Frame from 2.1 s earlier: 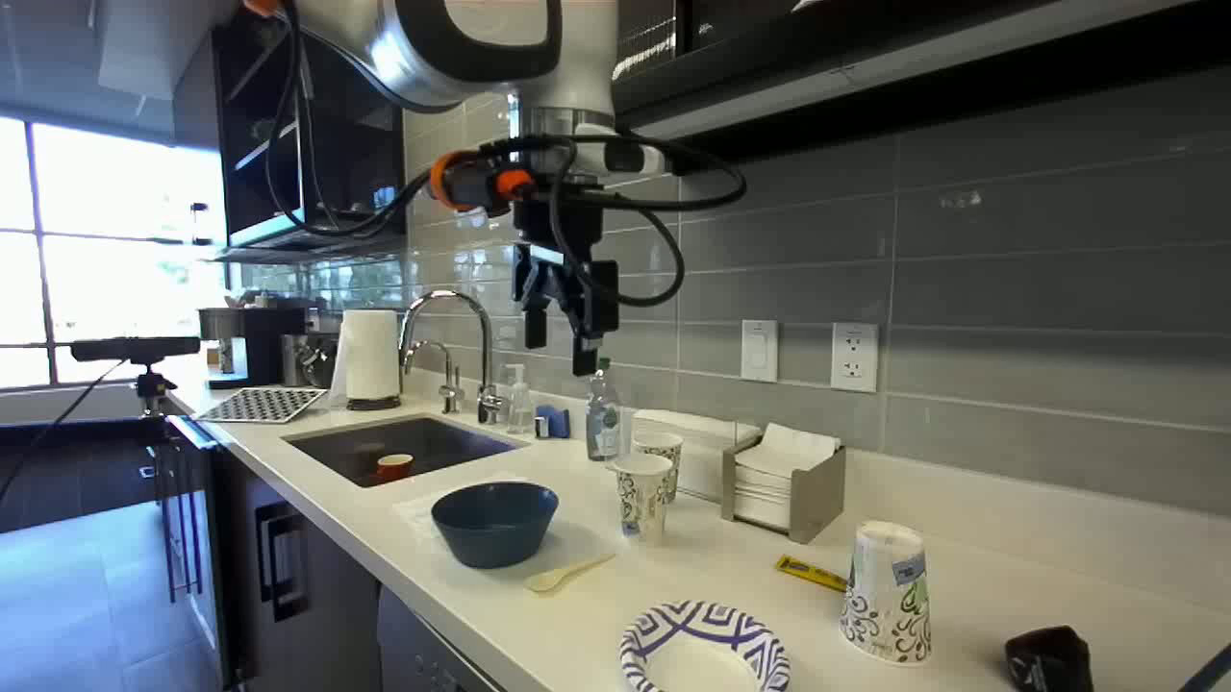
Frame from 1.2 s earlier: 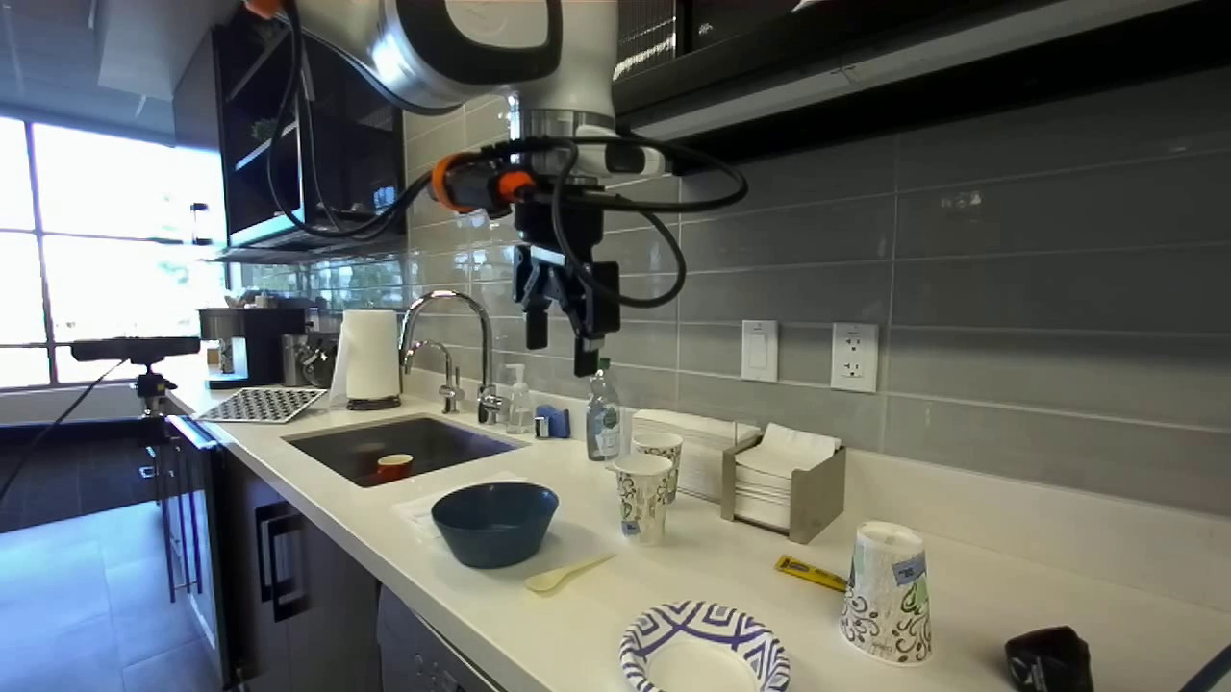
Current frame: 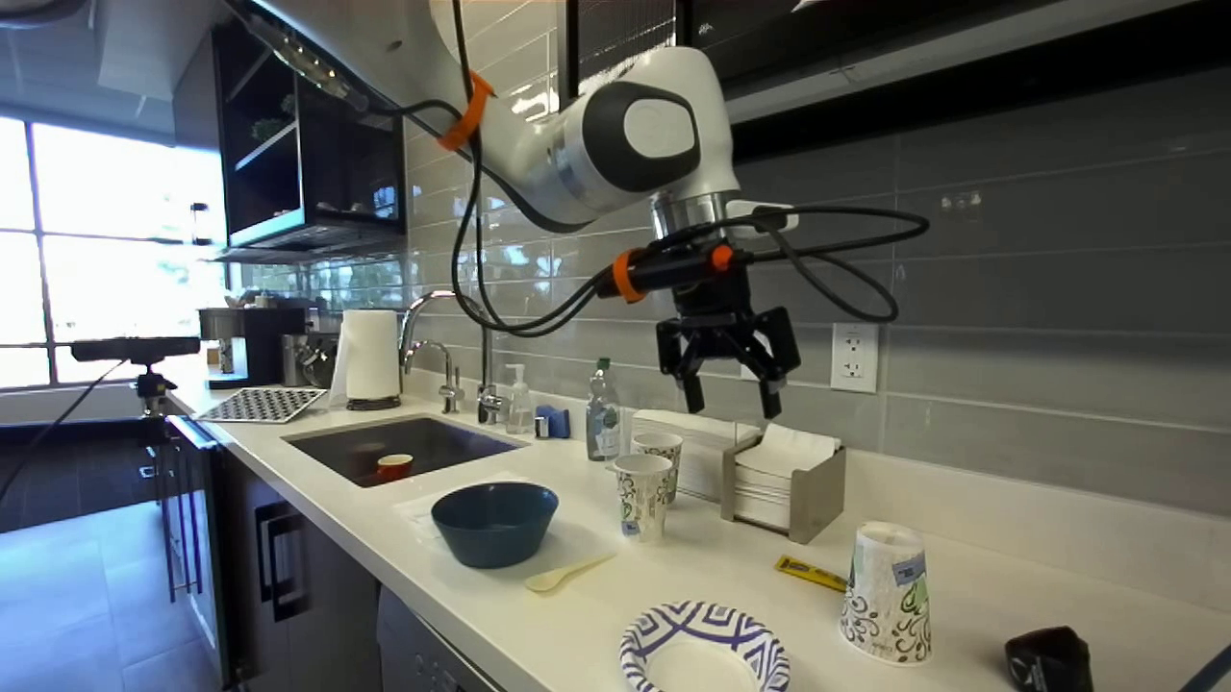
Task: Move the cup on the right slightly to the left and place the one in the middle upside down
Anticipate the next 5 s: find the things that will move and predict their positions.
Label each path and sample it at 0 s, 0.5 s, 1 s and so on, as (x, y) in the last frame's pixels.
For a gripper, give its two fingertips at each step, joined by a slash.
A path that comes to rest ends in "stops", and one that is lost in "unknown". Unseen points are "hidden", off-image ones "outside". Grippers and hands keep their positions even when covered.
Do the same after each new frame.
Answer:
patterned paper cup with blue tape: (887, 592) (887, 592) (887, 592) (887, 592) (887, 592) (887, 592) (886, 592) (883, 590) (884, 579) (865, 559) (819, 556)
gripper: (772, 414)/(701, 411) (814, 433)/(739, 428) (857, 486)/(779, 471) (889, 499)/(808, 484) (912, 522)/(828, 504) (919, 536)/(834, 513) (922, 544)/(838, 520) (916, 549)/(857, 532) (917, 542)/(860, 526) (900, 509)/(844, 496) (853, 516)/(800, 500)

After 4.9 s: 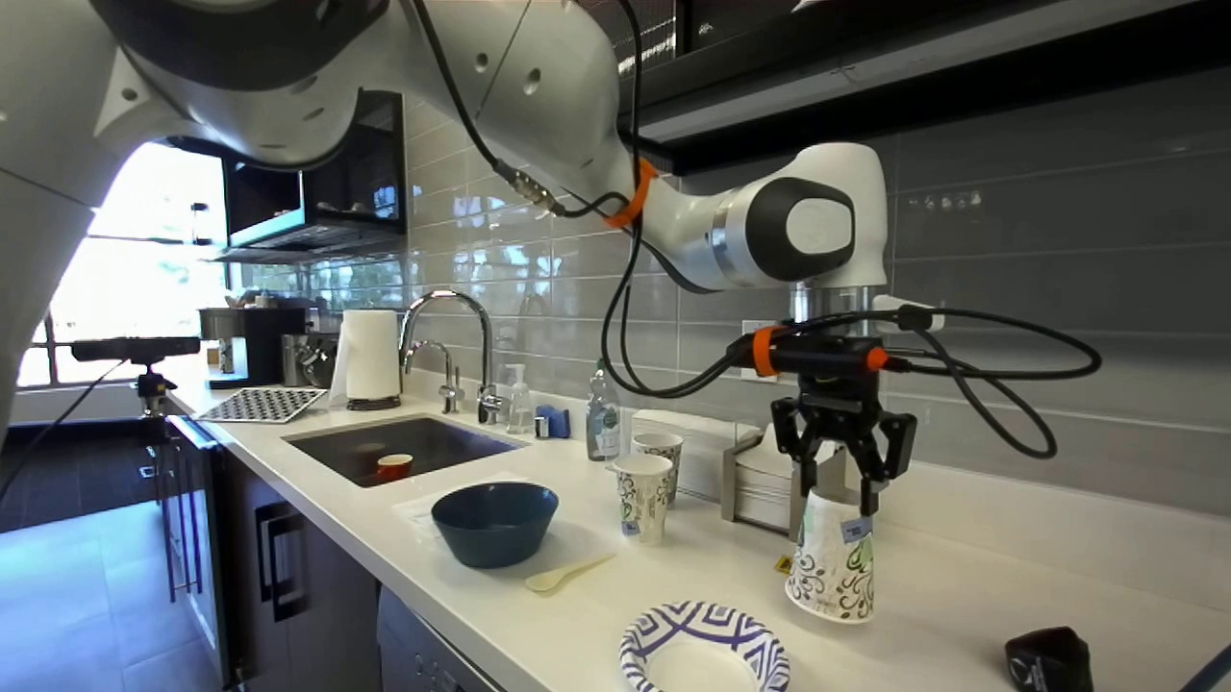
patterned paper cup with blue tape: (833, 556) (781, 557) (760, 550) stops
gripper: (868, 512)/(814, 497) (815, 517)/(766, 501) (792, 512)/(745, 498) (794, 520)/(746, 505) (788, 519)/(737, 505) (794, 474)/(726, 461) (746, 448)/(681, 435) (694, 462)/(635, 446) (683, 458)/(625, 440) (671, 460)/(617, 441) (673, 460)/(619, 442)

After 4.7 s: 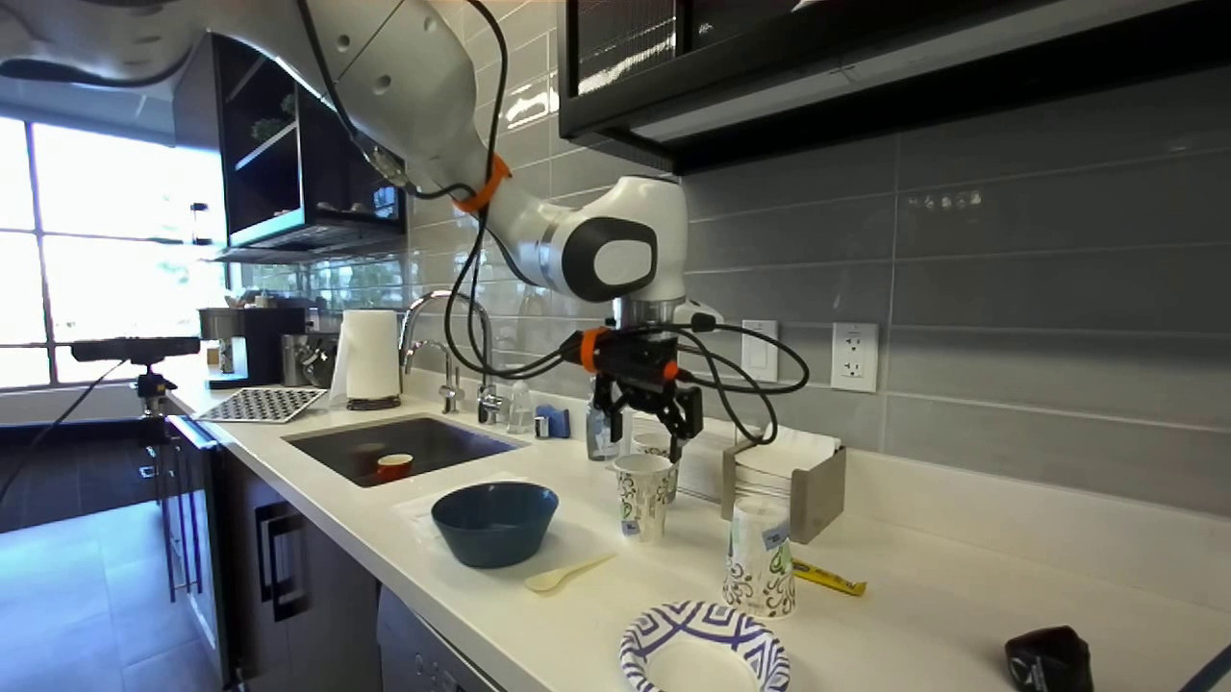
patterned paper cup with blue tape: (642, 498) (642, 498) (642, 498) (642, 498) (644, 499) (645, 499) (647, 505) (648, 522) (649, 540) stops
gripper: (673, 460)/(619, 442) (673, 460)/(619, 442) (678, 458)/(624, 441) (691, 465)/(638, 452) (695, 479)/(641, 468) (714, 489)/(659, 486) (719, 493)/(662, 499) (722, 477)/(664, 495) (710, 446)/(651, 466) (672, 450)/(612, 461) (677, 459)/(615, 469)

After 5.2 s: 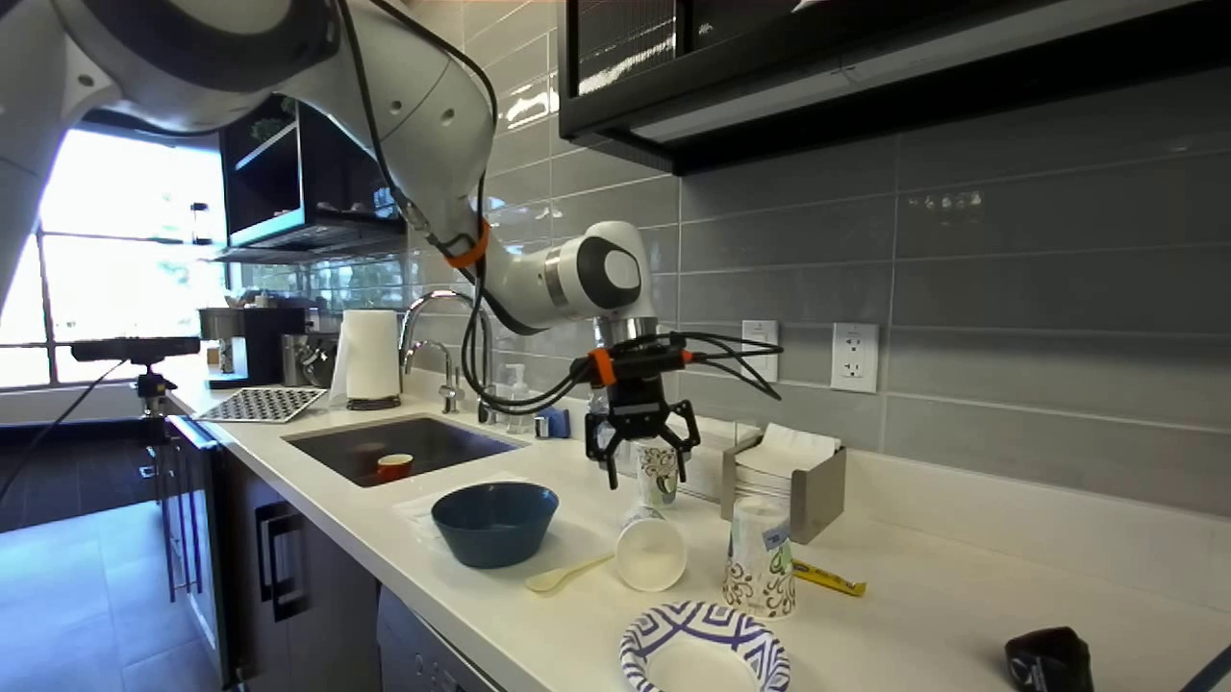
patterned paper cup with blue tape: (650, 550) (650, 550) (650, 550) (650, 550) (650, 550) (650, 550) (653, 536) (658, 514) (663, 493) (656, 471) (660, 469)
gripper: (681, 478)/(618, 486) (668, 496)/(606, 500) (660, 503)/(599, 505) (665, 507)/(606, 510) (674, 514)/(615, 517) (678, 521)/(620, 524) (674, 533)/(628, 535) (672, 529)/(632, 530) (677, 482)/(638, 483) (682, 446)/(643, 444) (690, 447)/(651, 445)

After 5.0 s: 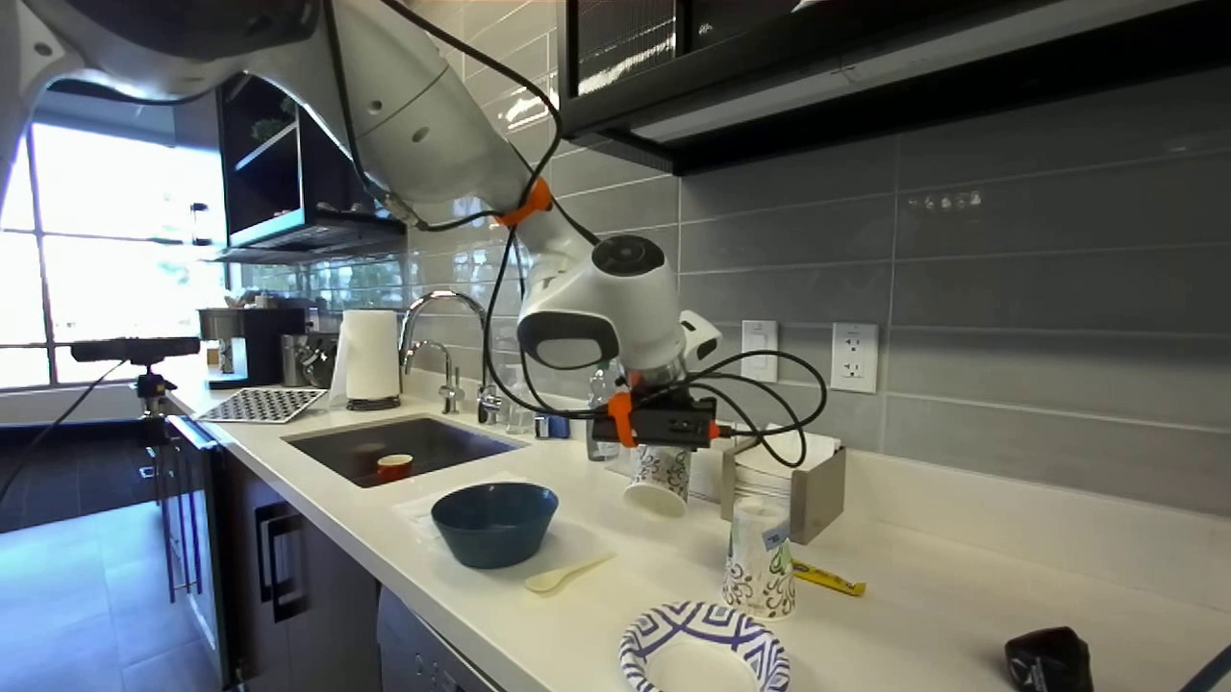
patterned paper cup with blue tape: (660, 469) (665, 478) (669, 485) (673, 495) (678, 507) (677, 521) (664, 535) (646, 540) stops
gripper: (690, 447)/(651, 445) (697, 451)/(657, 447) (698, 456)/(658, 452) (706, 465)/(666, 462) (706, 478)/(667, 475) (724, 472)/(667, 468) (716, 466)/(659, 464) (719, 444)/(662, 447) (684, 441)/(628, 449) (641, 455)/(586, 462) (646, 430)/(592, 440)

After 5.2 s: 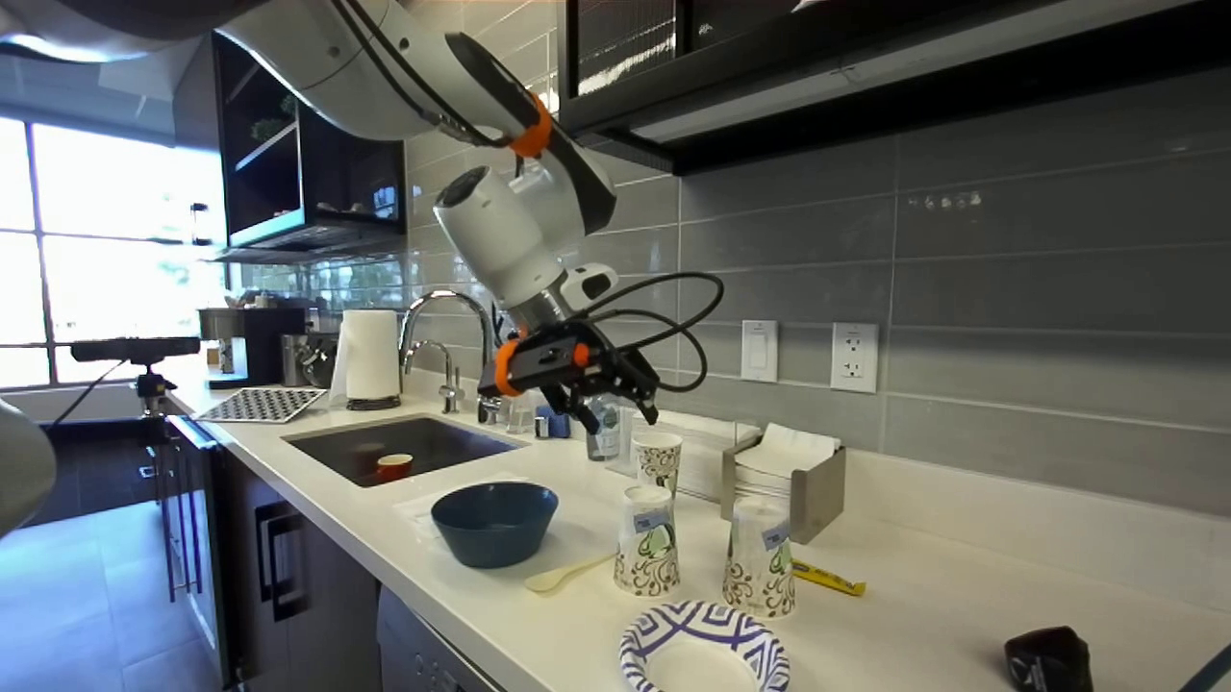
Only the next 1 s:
gripper: (651, 422)/(597, 432) (677, 396)/(620, 407) (693, 387)/(633, 397)

